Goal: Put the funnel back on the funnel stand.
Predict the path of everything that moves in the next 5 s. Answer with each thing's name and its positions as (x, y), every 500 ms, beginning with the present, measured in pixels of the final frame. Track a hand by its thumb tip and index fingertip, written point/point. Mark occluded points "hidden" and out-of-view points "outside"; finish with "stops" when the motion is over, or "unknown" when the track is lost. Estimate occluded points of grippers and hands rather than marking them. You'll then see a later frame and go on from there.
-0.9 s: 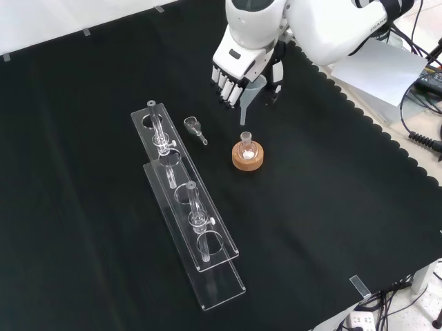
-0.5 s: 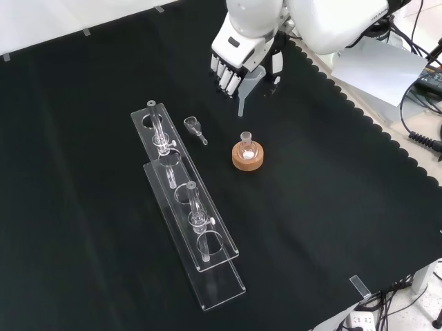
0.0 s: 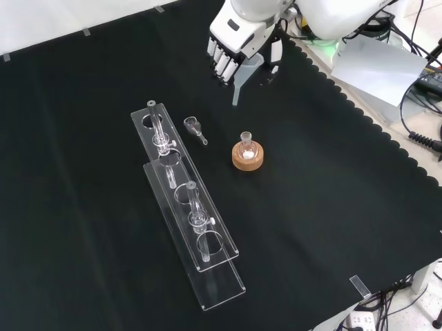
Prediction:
translucent plastic funnel: (243, 73) (219, 68) (202, 65) (189, 66) (180, 70) (162, 74) (159, 80) (157, 87) (156, 91) (155, 94) (154, 96)
white five-fingered robot hand: (263, 84)/(225, 85) (240, 76)/(200, 76) (222, 74)/(181, 73) (209, 75)/(167, 74) (202, 79)/(160, 79) (186, 82)/(141, 84) (182, 88)/(138, 93) (181, 96)/(137, 101) (180, 99)/(136, 105) (179, 102)/(135, 109) (178, 104)/(134, 112)

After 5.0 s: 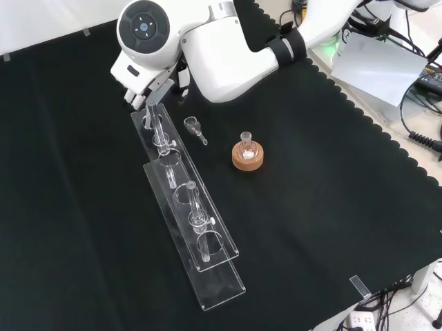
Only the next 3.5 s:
translucent plastic funnel: (154, 96) (155, 100) (156, 105) (153, 113) stops
white five-fingered robot hand: (178, 104)/(134, 112) (180, 108)/(135, 117) (181, 111)/(134, 122) (183, 114)/(127, 130) (190, 108)/(129, 123) (198, 91)/(136, 102) (206, 63)/(143, 64) (218, 41)/(156, 37)

